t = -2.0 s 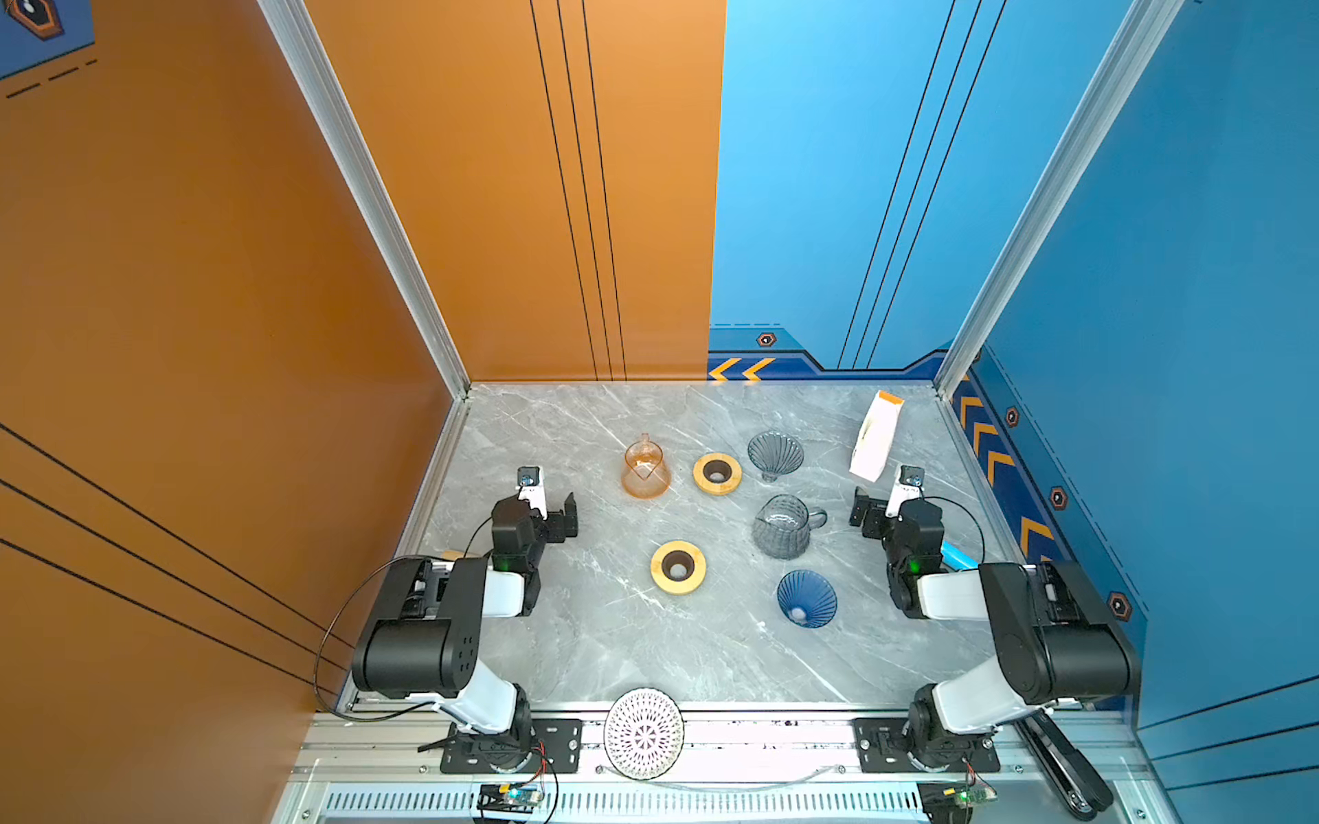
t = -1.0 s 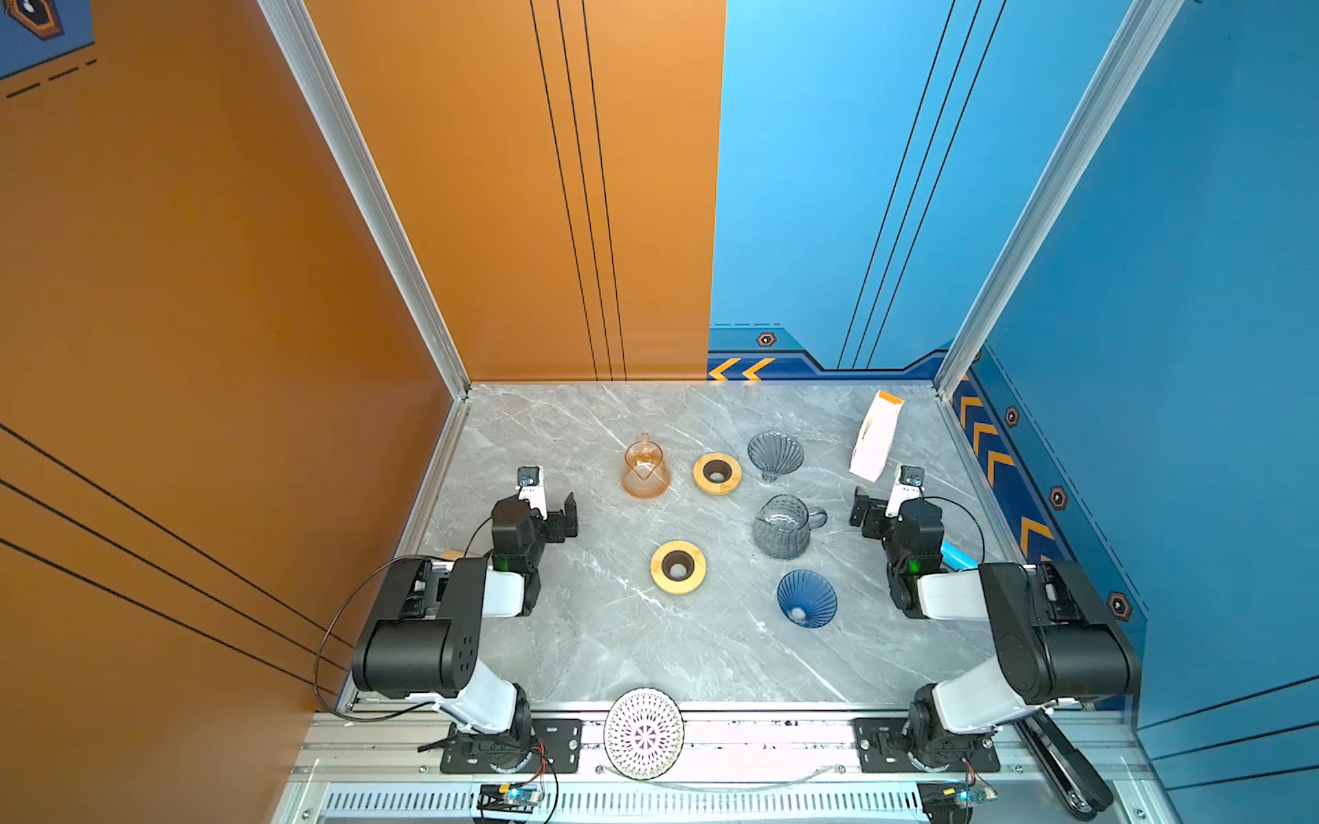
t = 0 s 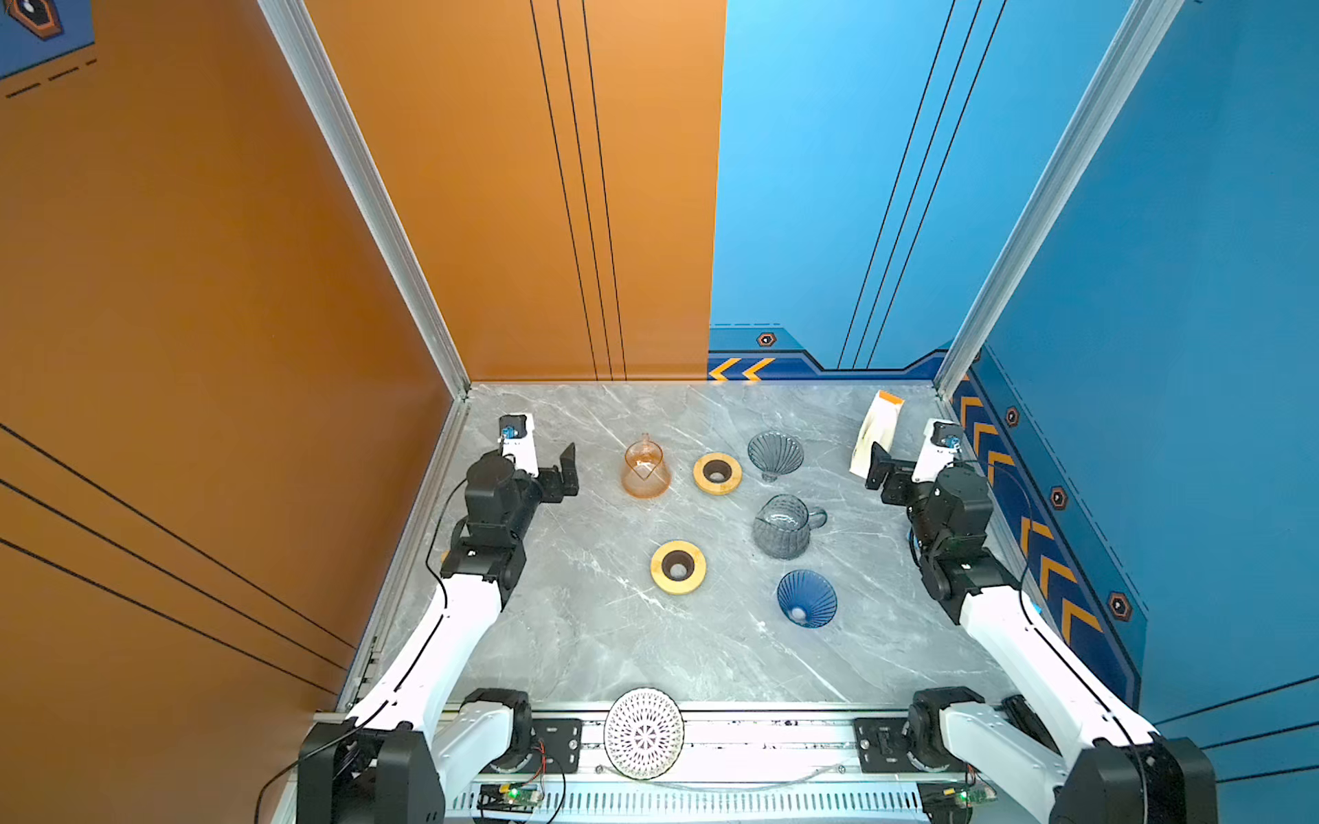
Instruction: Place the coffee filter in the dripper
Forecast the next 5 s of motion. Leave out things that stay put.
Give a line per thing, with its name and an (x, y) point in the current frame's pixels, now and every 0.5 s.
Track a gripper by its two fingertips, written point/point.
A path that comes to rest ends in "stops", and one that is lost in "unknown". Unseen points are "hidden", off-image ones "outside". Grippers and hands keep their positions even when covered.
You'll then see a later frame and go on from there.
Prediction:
wooden ring holder: (678, 566) (678, 566) (678, 566) (678, 566) (681, 566) (684, 565) (688, 553) (697, 496) (664, 457) (644, 443) (641, 443)
robot's left gripper: (519, 446)/(573, 447) (573, 501)/(622, 499) (620, 576)/(661, 563) (646, 592)/(667, 579) (664, 581)/(675, 574) (669, 576)/(677, 570) (674, 564)/(680, 560) (684, 501)/(689, 498) (657, 454)/(662, 452) (635, 445)/(639, 441) (630, 448)/(634, 444)
robot's right gripper: (877, 446)/(935, 453) (828, 481)/(879, 479) (795, 508)/(841, 494) (782, 514)/(827, 496) (781, 515)/(826, 496) (782, 514)/(827, 496) (781, 511)/(825, 492) stops

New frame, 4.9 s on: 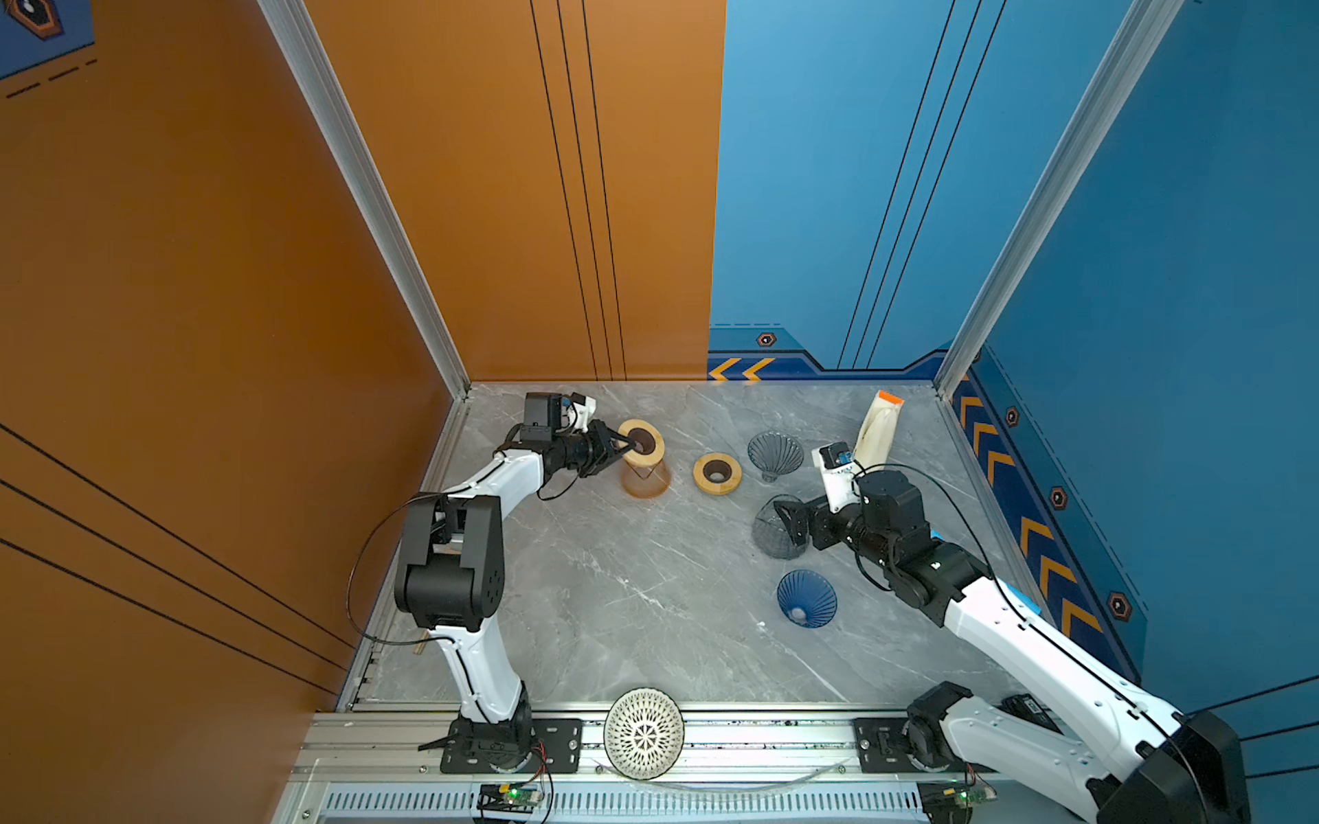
robot's left gripper: (631, 448)/(635, 444) (631, 447)/(634, 443) (632, 448)/(635, 444) (633, 453)/(636, 449) (626, 458)/(630, 450) (612, 463)/(620, 449) (599, 460)/(614, 444) (625, 449)/(646, 439) (688, 492)/(716, 494) (747, 573)/(776, 583) (765, 579)/(790, 589)
robot's right gripper: (778, 504)/(826, 485) (778, 504)/(826, 484) (778, 504)/(826, 484) (777, 505)/(826, 484) (778, 504)/(827, 483) (780, 508)/(828, 486) (785, 503)/(835, 480) (801, 515)/(853, 496) (834, 541)/(891, 532) (845, 564)/(902, 570) (848, 574)/(905, 587)

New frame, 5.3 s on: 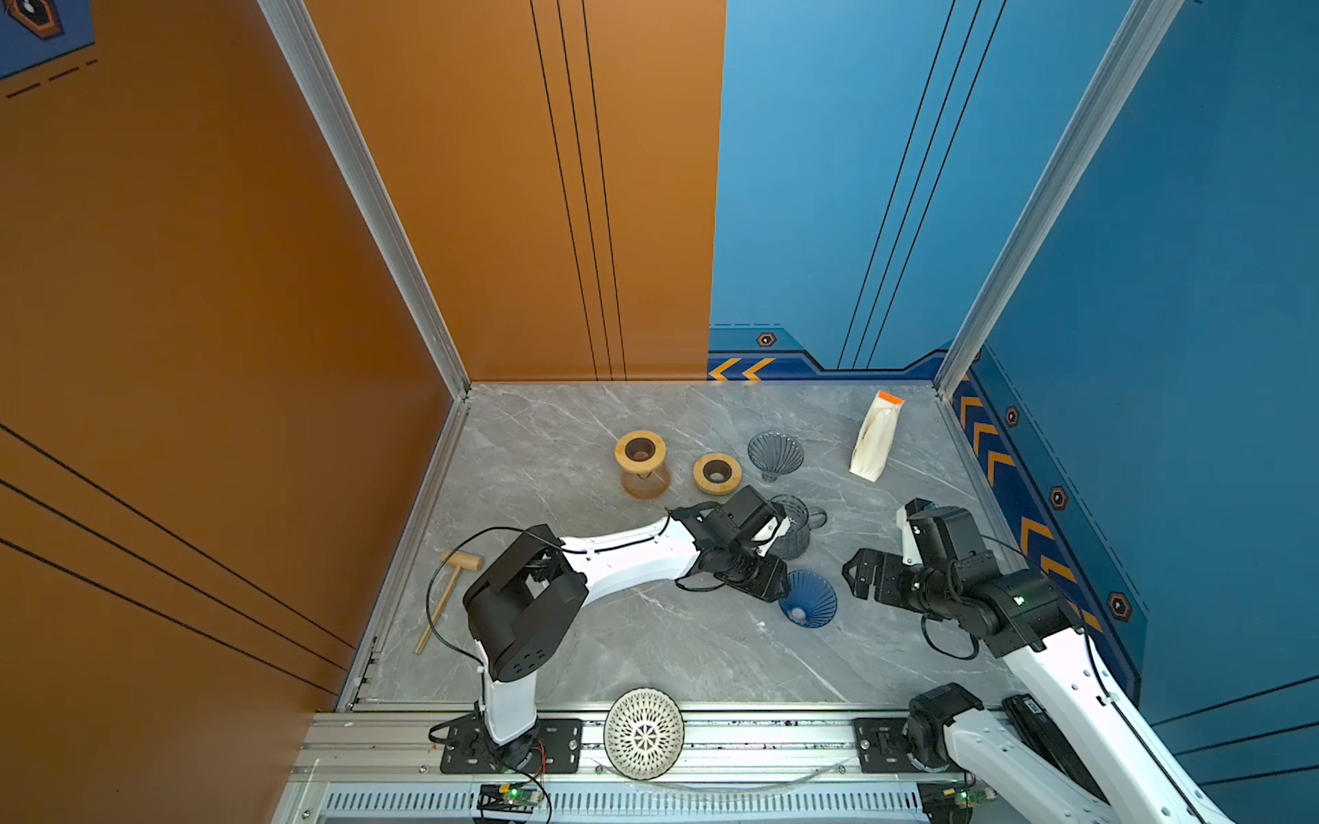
blue ribbed dripper cone: (806, 597) (806, 597) (806, 597) (803, 597) (802, 597) (802, 595) (800, 576) (753, 520) (705, 477) (659, 439) (650, 438)
robot's left gripper: (766, 585)/(788, 594) (772, 583)/(791, 592) (777, 590)/(794, 599) (778, 589)/(789, 595) (779, 589)/(786, 592) (784, 587)/(787, 588) (786, 563)/(789, 564) (738, 507)/(741, 508) (671, 456)/(673, 457) (641, 435)/(644, 435) (624, 425)/(626, 426)
robot's right gripper: (847, 571)/(903, 585) (851, 566)/(907, 580) (850, 564)/(906, 579) (848, 561)/(904, 575) (849, 564)/(904, 577) (849, 563)/(905, 576) (847, 548)/(901, 556) (832, 515)/(883, 518) (792, 507)/(839, 499) (769, 490)/(816, 478) (767, 496)/(815, 485)

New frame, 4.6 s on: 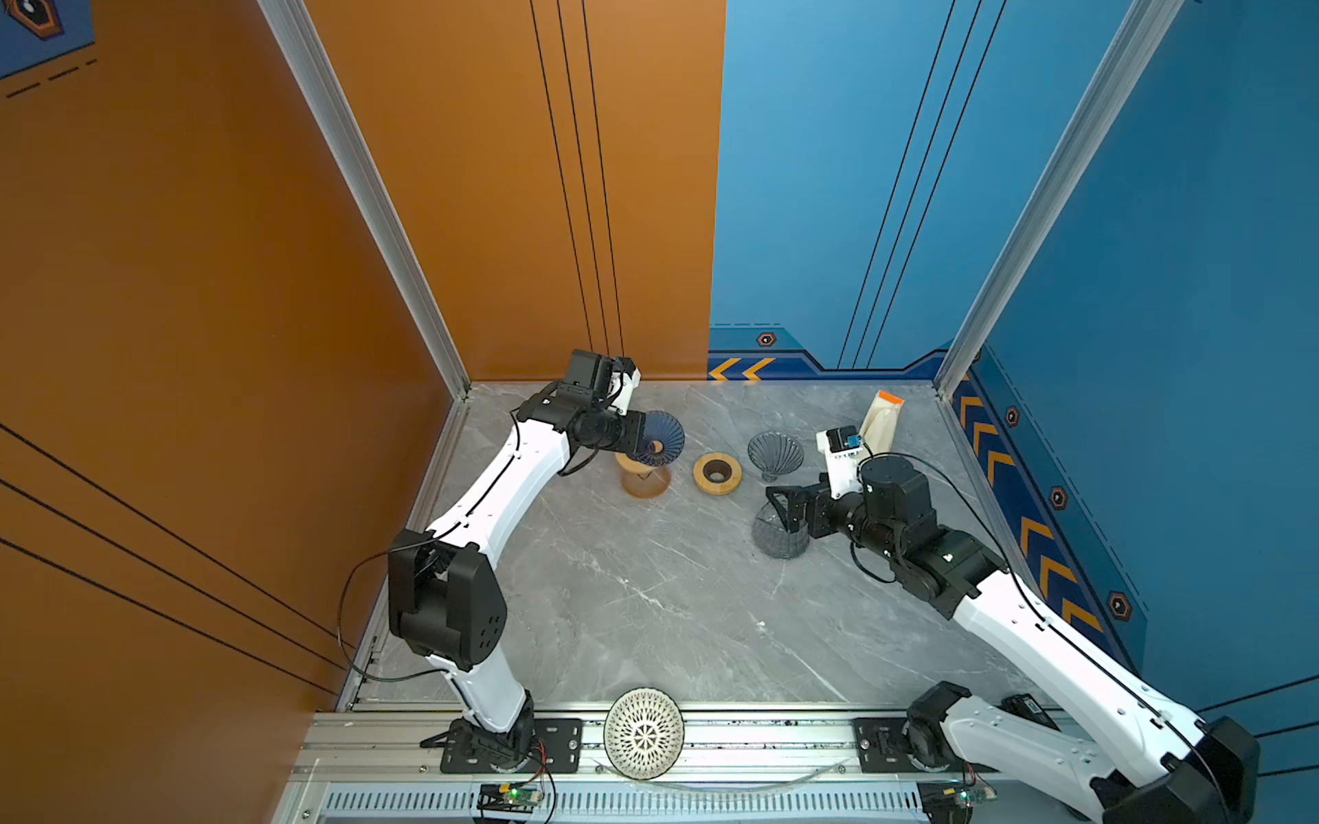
wooden ring holder: (641, 451) (641, 452) (641, 454) (641, 457) (639, 464) (639, 477) (649, 492) (667, 514) stops
blue ribbed dripper cone: (657, 439) (648, 438) (640, 438) (639, 442) (638, 450) (639, 462) (648, 475) (665, 496) stops
amber glass carafe: (645, 468) (645, 468) (645, 468) (644, 471) (641, 477) (641, 488) (651, 503) (669, 524) stops
robot's left gripper: (637, 434)/(640, 435) (621, 426)/(623, 427) (622, 435)/(624, 435) (622, 439)/(624, 439) (622, 448)/(624, 448) (620, 458)/(622, 458) (631, 473)/(633, 473) (655, 496)/(657, 496) (652, 491)/(662, 493) (645, 476)/(661, 479) (653, 484)/(660, 484)
robot's right gripper: (770, 490)/(818, 478) (767, 496)/(816, 485) (768, 498)/(817, 487) (771, 499)/(821, 487) (769, 501)/(818, 486) (766, 502)/(815, 486) (760, 499)/(808, 484) (752, 495)/(801, 481) (720, 494)/(763, 483) (700, 484)/(728, 479) (687, 495)/(700, 492)

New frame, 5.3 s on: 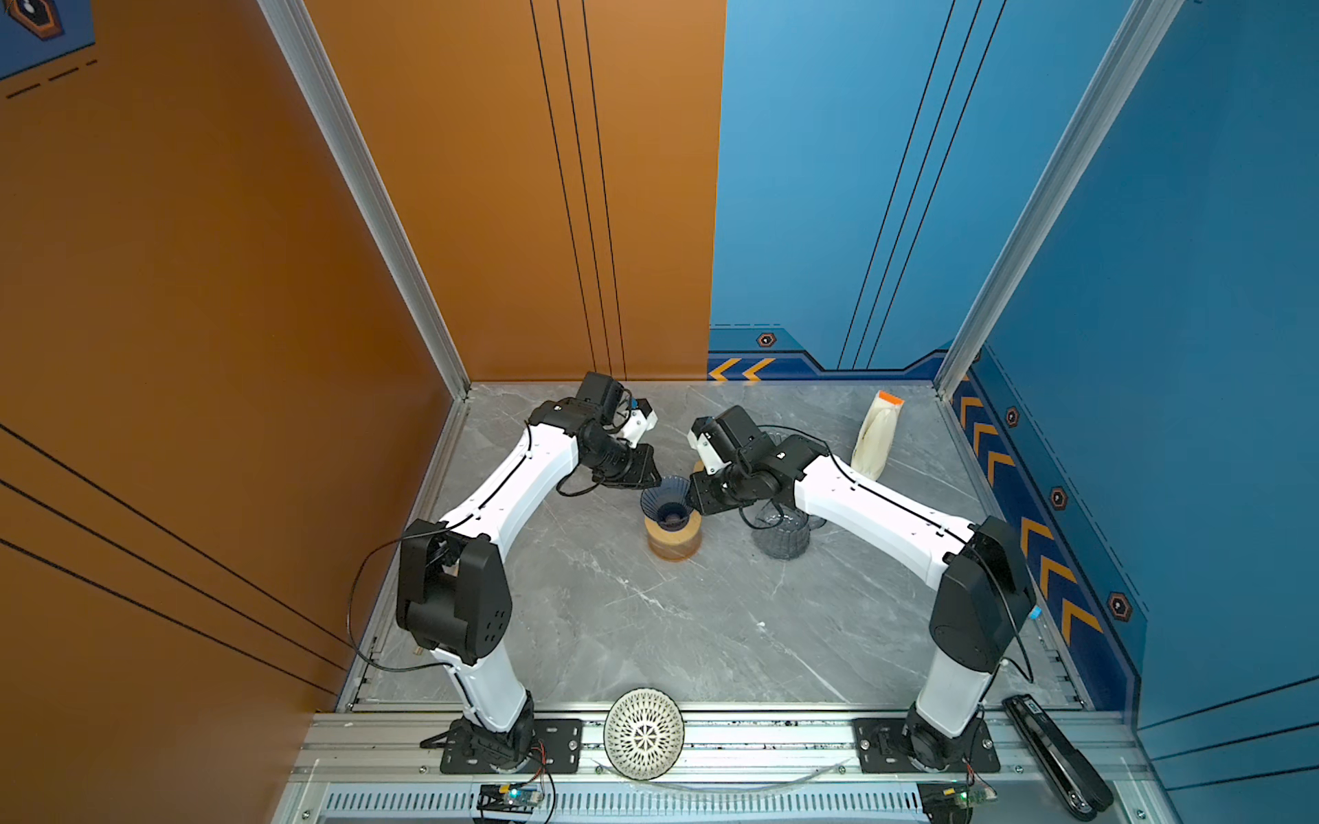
wooden ring holder: (672, 521) (672, 521) (674, 521) (674, 521) (674, 521) (674, 521) (675, 520) (676, 519) (669, 518) (655, 517) (638, 520)
blue ribbed dripper cone: (670, 505) (670, 505) (672, 505) (672, 505) (673, 505) (674, 504) (675, 503) (676, 503) (668, 502) (653, 501) (636, 504)
amber glass carafe: (674, 531) (674, 531) (674, 531) (674, 531) (674, 531) (674, 531) (674, 531) (674, 531) (668, 531) (657, 531) (639, 533)
robot's left gripper: (654, 483)/(661, 483) (647, 486)/(658, 486) (637, 481)/(655, 480) (639, 492)/(652, 492) (649, 498)/(653, 498) (650, 497)/(652, 497) (653, 497)/(654, 497) (654, 496)/(656, 495) (654, 496)/(655, 496) (630, 496)/(631, 495) (608, 500)/(609, 499)
robot's right gripper: (689, 500)/(700, 498) (691, 499)/(699, 497) (695, 497)/(701, 496) (696, 497)/(702, 496) (697, 497)/(701, 496) (697, 497)/(699, 497) (699, 495)/(700, 495) (701, 495)/(702, 495) (701, 494)/(702, 494) (677, 492)/(678, 492) (654, 493)/(656, 493)

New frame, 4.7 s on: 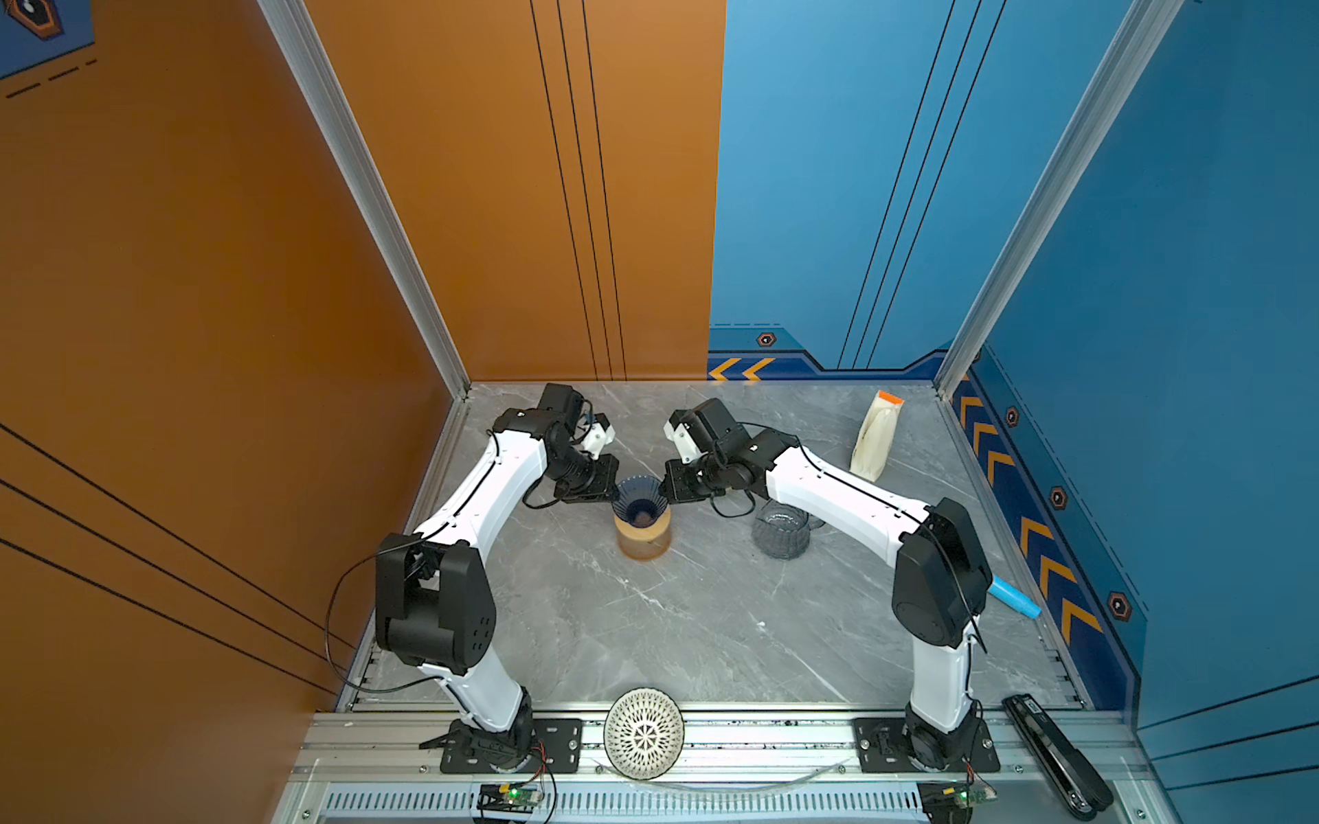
robot's left gripper: (616, 498)/(617, 497) (605, 500)/(609, 499) (598, 496)/(612, 494) (586, 474)/(617, 471) (611, 440)/(650, 442) (636, 439)/(682, 443) (627, 446)/(674, 450) (622, 447)/(668, 449) stops
robot's right gripper: (663, 492)/(664, 492) (653, 495)/(656, 495) (653, 500)/(667, 499) (654, 482)/(673, 480) (704, 462)/(734, 457) (828, 445)/(860, 448) (878, 465)/(895, 470) (876, 455)/(886, 459) stops

